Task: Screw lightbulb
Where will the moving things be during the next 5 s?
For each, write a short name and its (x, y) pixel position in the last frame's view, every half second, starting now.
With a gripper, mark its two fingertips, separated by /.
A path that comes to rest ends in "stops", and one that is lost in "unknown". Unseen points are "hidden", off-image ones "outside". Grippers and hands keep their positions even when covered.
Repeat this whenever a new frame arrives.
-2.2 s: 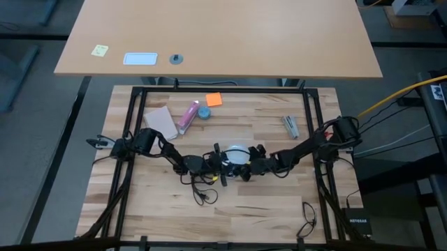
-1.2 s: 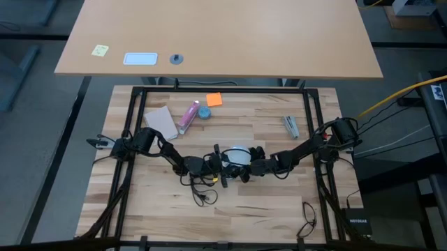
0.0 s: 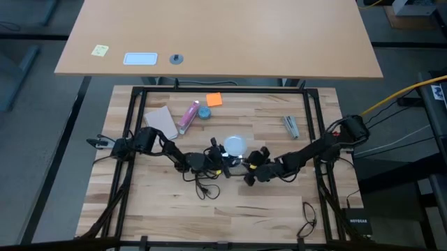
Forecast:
white lightbulb: (235, 148) (237, 156) (238, 161) (238, 165) (238, 166) (239, 166) (238, 157) (237, 155) stops
silver lamp socket base with cord: (233, 160) (234, 168) (234, 174) (233, 177) (232, 178) (232, 178) (235, 169) (235, 167) (234, 167) (232, 169) (230, 170)
robot's left gripper: (237, 147)/(240, 153) (241, 158)/(242, 164) (242, 165)/(242, 171) (242, 163)/(242, 169) (242, 163)/(242, 169) (242, 162)/(242, 168) (240, 156)/(242, 161) (241, 158)/(242, 164) (240, 158)/(242, 163) (239, 154)/(241, 159) (238, 157)/(240, 163)
robot's right gripper: (241, 164)/(243, 162) (243, 161)/(244, 159) (242, 164)/(244, 161) (240, 173)/(241, 171) (238, 176)/(240, 174) (240, 180)/(240, 178) (235, 183)/(235, 183) (241, 164)/(241, 164) (242, 162)/(242, 162) (239, 170)/(239, 170) (234, 173)/(234, 173)

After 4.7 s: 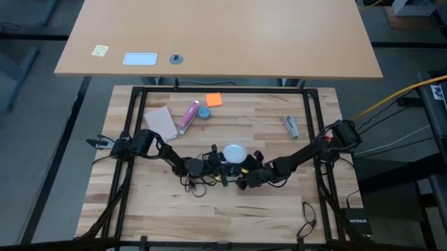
robot's left gripper: (238, 155)/(240, 160) (238, 157)/(240, 162) (238, 155)/(240, 160) (238, 154)/(240, 160) (238, 156)/(240, 162) (238, 157)/(240, 163) (239, 157)/(241, 163) (238, 155)/(240, 161) (239, 163)/(241, 169) stops
robot's right gripper: (236, 171)/(236, 171) (234, 172)/(234, 172) (236, 165)/(236, 165) (238, 158)/(238, 158) (242, 153)/(242, 153) (241, 166)/(241, 166) (240, 173)/(240, 173) (237, 176)/(237, 176) (244, 161)/(244, 161) (240, 173)/(240, 173) (239, 177)/(239, 177)

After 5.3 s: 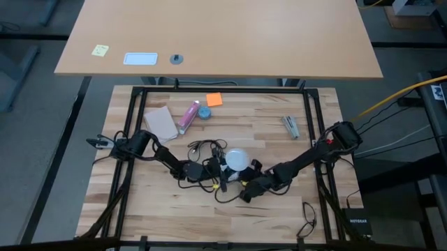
white lightbulb: (236, 162) (236, 161) (233, 169) (233, 169) (233, 169) (233, 169) (233, 168) (232, 171) (232, 173) (232, 175) (233, 167)
silver lamp socket base with cord: (230, 173) (230, 172) (233, 178) (233, 178) (233, 178) (233, 178) (233, 178) (231, 182) (229, 185) (228, 188) (233, 178)
robot's left gripper: (238, 160)/(240, 165) (238, 162)/(240, 168) (238, 170)/(239, 177) (238, 170)/(239, 176) (238, 169)/(239, 176) (238, 168)/(239, 174) stops
robot's right gripper: (237, 180)/(237, 180) (243, 173)/(243, 173) (246, 159)/(246, 159) (242, 163)/(242, 163) (267, 148)/(267, 148) (265, 151)/(265, 151) (244, 163)/(244, 163) (236, 171)/(236, 171) (235, 181)/(235, 181) (235, 186)/(235, 186) (240, 183)/(240, 183)

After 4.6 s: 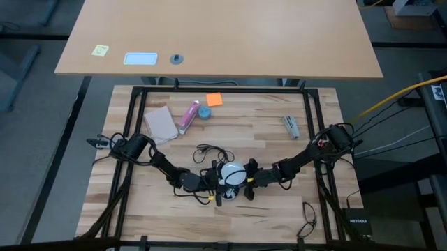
white lightbulb: (233, 175) (233, 165) (233, 163) (233, 163) (232, 165) (230, 164) (230, 163) (230, 162) (231, 155) stops
silver lamp socket base with cord: (228, 189) (234, 176) (233, 174) (233, 174) (231, 174) (230, 174) (230, 173) (230, 172) (228, 168) stops
robot's left gripper: (236, 169)/(238, 175) (236, 163)/(238, 169) (236, 164)/(238, 169) (236, 164)/(238, 170) (235, 163)/(237, 169) (234, 161)/(236, 166) (233, 161)/(236, 166) (233, 159)/(236, 165) (234, 152)/(237, 157) stops
robot's right gripper: (235, 187)/(235, 187) (238, 184)/(238, 184) (237, 166)/(237, 166) (236, 161)/(236, 161) (238, 168)/(238, 168) (242, 186)/(242, 186) (239, 172)/(239, 172) (240, 170)/(240, 170) (232, 180)/(232, 180) (245, 160)/(245, 160) (235, 176)/(235, 176)

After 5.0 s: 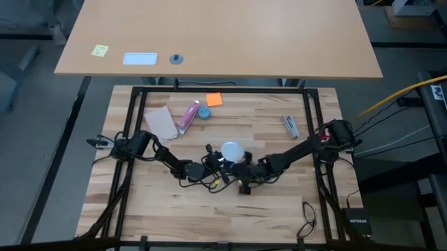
white lightbulb: (231, 154) (231, 154) (229, 155) (228, 158) (227, 157) (227, 156) (226, 155) (224, 154) (222, 154) (221, 153) (222, 143)
silver lamp socket base with cord: (226, 167) (226, 167) (226, 168) (226, 169) (225, 168) (225, 168) (224, 167) (224, 166) (224, 166) (223, 165) (225, 155)
robot's left gripper: (233, 153)/(236, 158) (233, 151)/(236, 156) (233, 153)/(236, 158) (233, 157)/(236, 162) (231, 155)/(234, 160) (231, 154)/(234, 160) (230, 152)/(234, 157) (230, 153)/(234, 158) (228, 151)/(232, 156) (226, 151)/(230, 156) (228, 143)/(231, 147)
robot's right gripper: (235, 176)/(235, 176) (228, 180)/(228, 180) (240, 156)/(240, 156) (237, 159)/(237, 159) (237, 170)/(237, 170) (237, 173)/(237, 173) (236, 176)/(236, 176) (238, 184)/(238, 184) (222, 179)/(222, 179) (233, 168)/(233, 168) (245, 150)/(245, 150)

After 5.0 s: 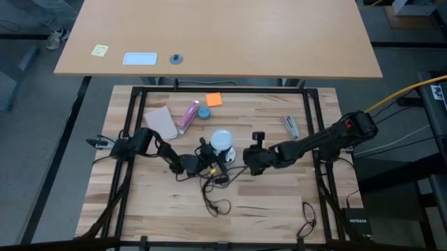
white lightbulb: (222, 143) (230, 132) (231, 135) (231, 134) (230, 130) (224, 120) (215, 129) (214, 137) (220, 141) stops
silver lamp socket base with cord: (225, 155) (231, 145) (232, 149) (231, 150) stops
robot's left gripper: (228, 143)/(231, 147) (237, 134)/(239, 138) (239, 138)/(240, 143) (239, 140)/(240, 145) (238, 131)/(239, 136) (236, 128)/(237, 132) (218, 134)/(220, 135) (214, 147)/(216, 149) (212, 148)/(216, 151) (204, 155)/(203, 158) (205, 144)/(202, 152)
robot's right gripper: (245, 150)/(245, 150) (243, 129)/(243, 129) (243, 132)/(243, 132) (236, 139)/(236, 139) (235, 145)/(235, 145) (235, 142)/(235, 142) (236, 134)/(236, 134) (235, 134)/(235, 134) (235, 133)/(235, 133) (252, 135)/(252, 135) (259, 135)/(259, 135)

